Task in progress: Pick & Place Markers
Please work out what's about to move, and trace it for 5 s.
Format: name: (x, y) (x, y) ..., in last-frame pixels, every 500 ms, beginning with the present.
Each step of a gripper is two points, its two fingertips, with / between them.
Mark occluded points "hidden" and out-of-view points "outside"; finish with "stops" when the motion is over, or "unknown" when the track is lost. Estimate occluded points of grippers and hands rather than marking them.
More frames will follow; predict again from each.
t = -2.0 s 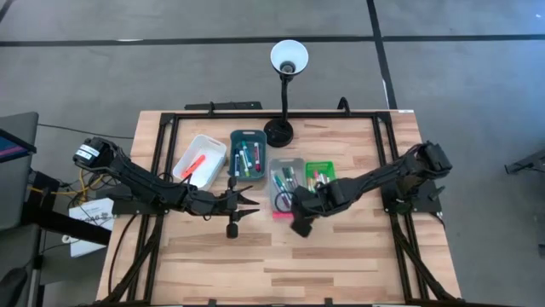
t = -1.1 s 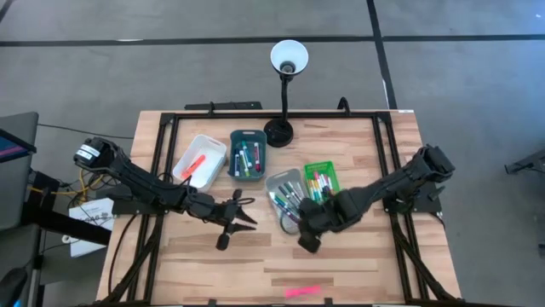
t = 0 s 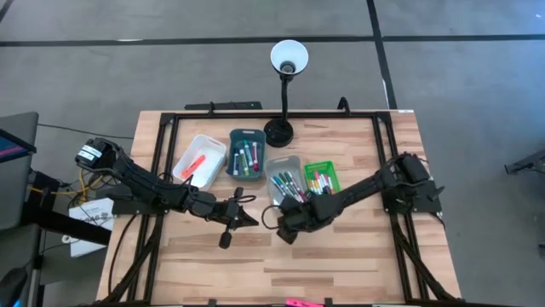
pink highlighter: (304, 304) (304, 304) (304, 304) (304, 304) (304, 303) (303, 297) (279, 237) (273, 237) (267, 235) (264, 231) (260, 227)
robot's right gripper: (290, 216)/(290, 216) (290, 272)/(290, 272) outside/(299, 304) outside/(313, 304) outside/(311, 300) (306, 293)/(306, 291) (284, 242)/(285, 239) (265, 226)/(267, 222) (271, 241)/(272, 237) (267, 238)/(269, 234) (265, 231)/(267, 227)

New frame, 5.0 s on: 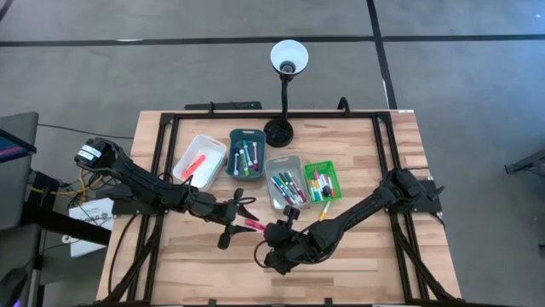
pink highlighter: (260, 227) (258, 226) (257, 226) (250, 209) (229, 168) (206, 155) (211, 165) stops
robot's left gripper: (259, 221)/(256, 230) (258, 221)/(256, 230) (257, 224)/(256, 228) (257, 208)/(257, 212) (229, 169)/(231, 173) (206, 153)/(209, 155) (204, 160)/(209, 163) (211, 157)/(217, 163) (219, 159)/(225, 166) stops
robot's right gripper: (265, 231)/(267, 227) (262, 232)/(263, 228) (261, 230)/(263, 226) (259, 220)/(264, 210) (274, 212)/(281, 201) (272, 216)/(279, 204) (269, 218)/(276, 206) (290, 215)/(298, 205) (318, 224)/(327, 219) (330, 191)/(339, 189) (321, 211)/(330, 211)

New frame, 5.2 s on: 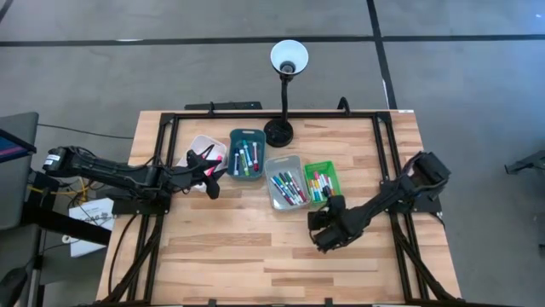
white marker with yellow cap: (324, 211) hidden hidden hidden hidden hidden hidden (317, 181) stops
robot's left gripper: (222, 162)/(227, 169) (222, 162)/(227, 169) (222, 162)/(227, 169) (222, 161)/(227, 168) (223, 162)/(228, 169) (223, 162)/(228, 169) (221, 164)/(223, 169) (207, 158)/(207, 158) (204, 159)/(204, 159) (207, 160)/(207, 161) (211, 163)/(211, 164)
robot's right gripper: (322, 215)/(331, 214) (322, 212)/(331, 211) (319, 218)/(320, 217) (323, 199)/(324, 199) (322, 181)/(323, 180) (317, 178)/(325, 174) (326, 159)/(332, 153) (332, 179)/(332, 173) (348, 184)/(347, 177) (343, 189)/(342, 183) (342, 189)/(341, 182)

